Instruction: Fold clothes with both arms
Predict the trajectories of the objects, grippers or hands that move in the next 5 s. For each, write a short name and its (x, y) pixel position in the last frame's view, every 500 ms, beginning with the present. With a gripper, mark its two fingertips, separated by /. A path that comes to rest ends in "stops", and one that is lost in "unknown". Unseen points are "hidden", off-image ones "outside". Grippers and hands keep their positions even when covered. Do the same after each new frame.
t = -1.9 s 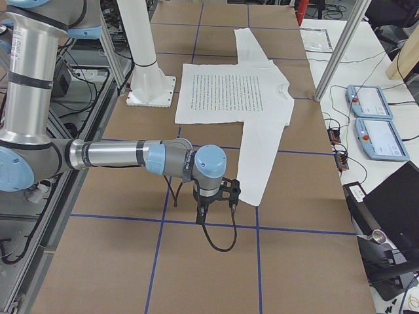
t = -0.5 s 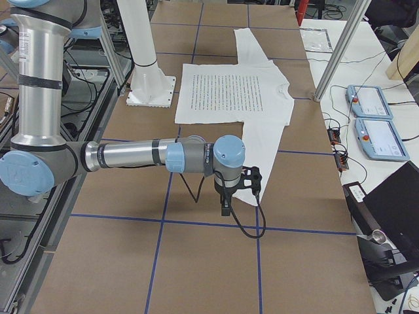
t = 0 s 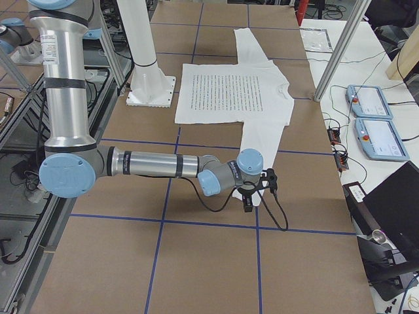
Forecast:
white printed long-sleeve shirt: (242, 107) (242, 107) (242, 107) (242, 107) (242, 106) (242, 106) (242, 105) (241, 104) (239, 97) (237, 91) (236, 89)
robot's right gripper: (243, 187)/(246, 207) (249, 190)/(254, 209) (248, 191)/(253, 208) (248, 191)/(252, 206) (250, 194)/(253, 203) (253, 196)/(254, 199) (255, 191)/(255, 192) (261, 154)/(262, 154) (260, 105)/(260, 106) (257, 64)/(257, 64) (247, 47)/(247, 48)

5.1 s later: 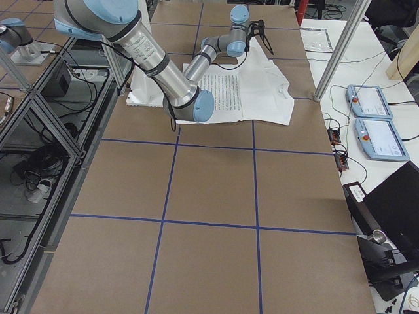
robot's left gripper: outside/(240, 2) outside/(240, 2) outside/(241, 2) (245, 0)/(243, 6) (241, 14)/(241, 19) (239, 25)/(241, 30) (240, 28)/(242, 33) (241, 30)/(242, 32) (243, 31)/(243, 32) (246, 31)/(246, 32) (252, 43)/(252, 43)
robot's right gripper: (247, 47)/(247, 48) (248, 56)/(248, 57) (248, 52)/(248, 59) (249, 51)/(249, 63) (248, 63)/(249, 74) (247, 80)/(250, 92) (247, 86)/(250, 98) (247, 86)/(250, 98) (248, 87)/(251, 99) (248, 93)/(251, 105) (244, 110)/(248, 123)

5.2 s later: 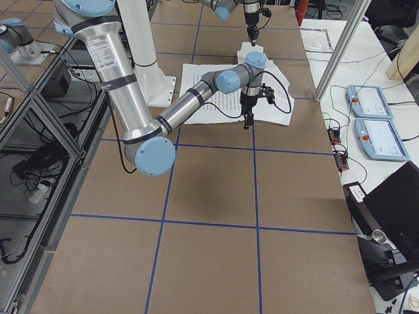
robot's left gripper: (253, 47)/(253, 47) (254, 45)/(254, 45) (247, 56)/(247, 56) (243, 76)/(243, 76) (236, 94)/(237, 95) (236, 95)/(241, 98) (231, 83)/(235, 88) (222, 62)/(222, 68) (215, 49)/(215, 55) stops
robot's right gripper: (242, 117)/(246, 130) (241, 121)/(244, 134) (241, 121)/(244, 134) (241, 122)/(244, 135) (241, 121)/(244, 134) (239, 118)/(241, 132) (231, 114)/(231, 128) (208, 111)/(206, 124) (188, 107)/(186, 119) (183, 111)/(181, 122) (182, 112)/(180, 122)

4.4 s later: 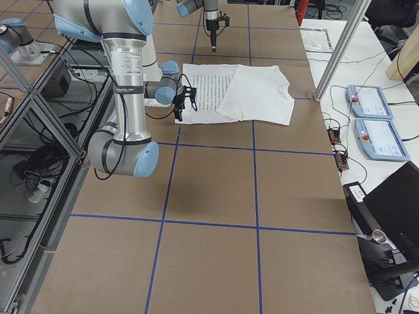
robot's left gripper: (215, 48)/(214, 53) (214, 48)/(214, 53) (215, 48)/(214, 53) (214, 47)/(214, 52) (214, 47)/(214, 52) (214, 47)/(214, 52) (214, 47)/(214, 52) (214, 47)/(214, 52) (213, 47)/(213, 52) (199, 53)/(202, 59) (187, 59)/(189, 66)
robot's right gripper: (183, 110)/(181, 121) (182, 112)/(180, 122) (181, 114)/(179, 123) (180, 114)/(178, 123) (180, 115)/(178, 124) (180, 116)/(178, 125) (180, 119)/(179, 124) (180, 121)/(179, 122) (181, 119)/(181, 119) (183, 112)/(183, 112) (184, 111)/(184, 111)

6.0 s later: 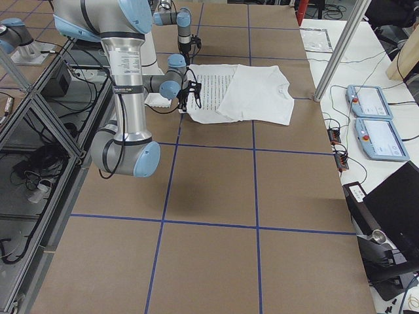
robot's left gripper: (185, 64)/(187, 70) (186, 66)/(186, 69) (185, 65)/(185, 66) (180, 54)/(180, 55) (174, 45)/(174, 45) (180, 40)/(180, 40) (213, 34)/(213, 35) (237, 43)/(237, 43) (249, 54)/(249, 54) (255, 61)/(255, 61) (256, 62)/(256, 62)
robot's right gripper: (185, 111)/(185, 111) (186, 110)/(186, 111) (187, 110)/(187, 110) (183, 105)/(182, 105) (163, 98)/(163, 98) (176, 94)/(176, 94) (215, 90)/(215, 91) (253, 96)/(253, 96) (263, 109)/(263, 109) (263, 115)/(263, 116) (263, 116)/(262, 116)

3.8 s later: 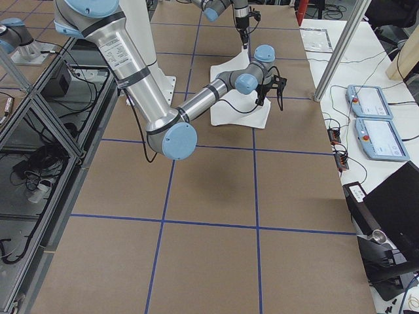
white printed long-sleeve shirt: (240, 92) (240, 93) (241, 95) (242, 96) (242, 96) (242, 96) (242, 96) (242, 96) (236, 100) (226, 107) (216, 114)
robot's left gripper: (245, 50)/(245, 50) (253, 59)/(253, 60) (255, 62)/(255, 62) (256, 62)/(257, 63) (257, 58)/(259, 61) (254, 51)/(257, 55) (253, 49)/(256, 53) stops
robot's right gripper: (261, 106)/(261, 106) (263, 114)/(263, 114) (263, 116)/(262, 117) (263, 113)/(263, 114) (260, 105)/(256, 115) (234, 105)/(229, 118) (220, 113)/(215, 125) (218, 116)/(214, 126) (216, 122)/(216, 123) (209, 126)/(208, 126) (184, 132)/(184, 132)

